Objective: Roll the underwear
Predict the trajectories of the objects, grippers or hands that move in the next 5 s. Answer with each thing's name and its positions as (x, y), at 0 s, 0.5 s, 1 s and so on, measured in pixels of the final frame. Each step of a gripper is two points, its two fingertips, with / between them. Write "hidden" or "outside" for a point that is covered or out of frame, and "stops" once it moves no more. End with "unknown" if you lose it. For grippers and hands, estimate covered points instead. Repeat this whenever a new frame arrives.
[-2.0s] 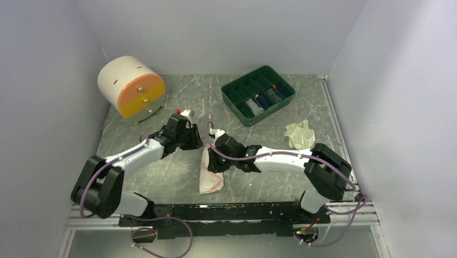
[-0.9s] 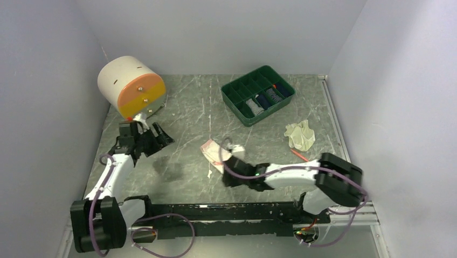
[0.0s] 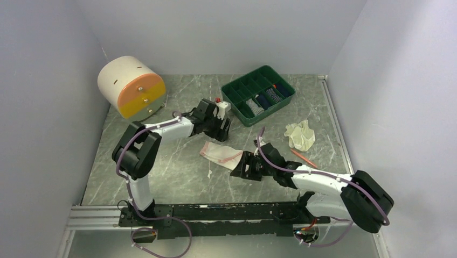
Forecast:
robot's left gripper: (217, 132)/(228, 138) (213, 136)/(225, 141) (205, 141)/(217, 144) (207, 154)/(211, 155) (204, 174)/(212, 173) (196, 147)/(214, 148) (209, 160)/(218, 162) (206, 181)/(213, 182) (201, 171)/(211, 171) (208, 169)/(212, 169) (208, 169)/(212, 169)
robot's right gripper: (231, 173)/(242, 176) (228, 171)/(240, 174) (233, 159)/(244, 163) (235, 152)/(247, 155) (235, 152)/(248, 155) (230, 151)/(243, 155) (222, 142)/(235, 145) (214, 145)/(227, 144) (215, 139)/(225, 137) (210, 144)/(215, 143) (215, 144)/(215, 144)

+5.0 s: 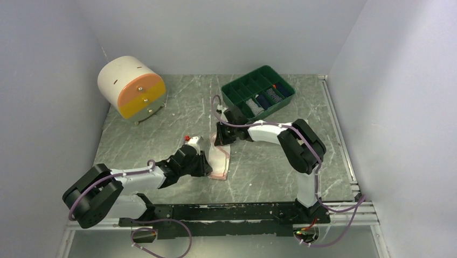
robot's left gripper: (208, 169)/(212, 169) (211, 169)/(213, 169) (209, 168)/(218, 169) (198, 170)/(211, 171) (193, 171)/(206, 171) (193, 171)/(206, 171) (199, 171)/(212, 171) (208, 171)/(215, 169) (211, 174)/(215, 172) (212, 174)/(213, 174) (203, 173)/(203, 173)
robot's right gripper: (216, 144)/(216, 144) (220, 143)/(220, 143) (219, 141)/(225, 140) (228, 163)/(237, 164) (223, 171)/(230, 174) (224, 172)/(227, 173) (224, 173)/(225, 173) (224, 173)/(224, 173) (224, 173)/(224, 173) (224, 169)/(230, 168) (217, 166)/(223, 154)

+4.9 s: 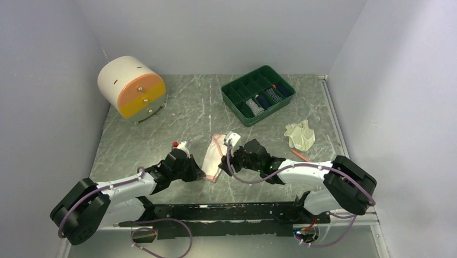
white underwear with pink trim: (216, 158) (214, 158) (214, 158) (214, 158) (214, 159) (213, 162) (213, 168) stops
robot's left gripper: (204, 174)/(204, 174) (201, 173)/(201, 173) (202, 174)/(202, 174) (202, 174)/(202, 174) (201, 174)/(202, 174) (195, 176)/(204, 173) (191, 179)/(200, 176) (190, 179)/(200, 176) (192, 177)/(201, 176) (195, 177)/(204, 178) (197, 178)/(205, 181)
robot's right gripper: (219, 165)/(226, 155) (216, 175)/(215, 162) (214, 184)/(210, 174) (212, 181)/(210, 176) (211, 178)/(211, 178) (211, 185)/(211, 185) (213, 189)/(213, 189) (216, 190)/(217, 190) (219, 182)/(219, 182) (219, 179)/(219, 179) (218, 176)/(218, 176)

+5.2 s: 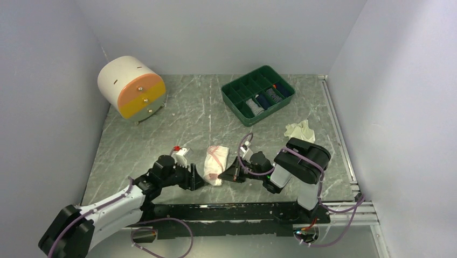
robot's left gripper: (199, 180)/(206, 183) (200, 175)/(209, 178) (202, 174)/(208, 174) (203, 174)/(208, 174) (205, 173)/(209, 174) (206, 173)/(210, 173) (206, 173)/(210, 173) (202, 172)/(212, 172) (201, 175)/(209, 171) (207, 172)/(209, 171) (208, 171)/(208, 171)
robot's right gripper: (219, 176)/(219, 176) (218, 176)/(219, 176) (217, 173)/(220, 175) (221, 160)/(226, 157) (220, 183)/(219, 174) (217, 185)/(214, 176) (216, 180)/(215, 175) (216, 176)/(216, 174) (215, 177)/(215, 175) stops

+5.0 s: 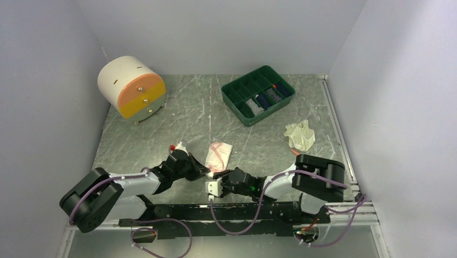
white underwear with pink trim: (218, 160) (215, 161) (211, 165) (209, 166) (208, 167) (208, 167) (208, 167) (208, 166) stops
robot's left gripper: (208, 171)/(208, 170) (205, 173)/(207, 171) (196, 176)/(201, 173) (197, 176)/(198, 176) (183, 178)/(189, 175) (186, 172)/(195, 171) (189, 176)/(202, 177) (194, 175)/(202, 173) (196, 175)/(200, 173) (199, 172)/(203, 171) (200, 171)/(204, 170)
robot's right gripper: (214, 180)/(214, 173) (214, 176)/(214, 176) (209, 184)/(209, 183) (210, 183)/(210, 183) (209, 181)/(209, 181) (209, 179)/(209, 179) (210, 178)/(210, 178) (210, 178)/(210, 178) (209, 175)/(212, 176) (214, 172)/(218, 171) (219, 157)/(229, 144)

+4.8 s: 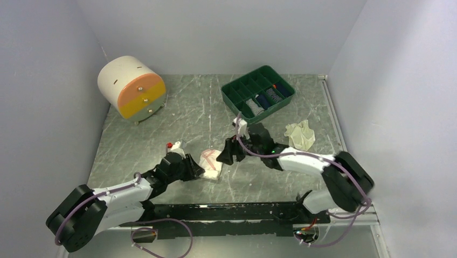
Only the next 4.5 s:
robot's right gripper: (217, 159)/(226, 153) (215, 172)/(221, 157) (212, 182)/(212, 172) (211, 177)/(211, 173) (211, 177)/(211, 175) (210, 178)/(211, 177) (209, 181)/(212, 175) (207, 183)/(209, 172) (208, 178)/(209, 174) (207, 178)/(208, 174)

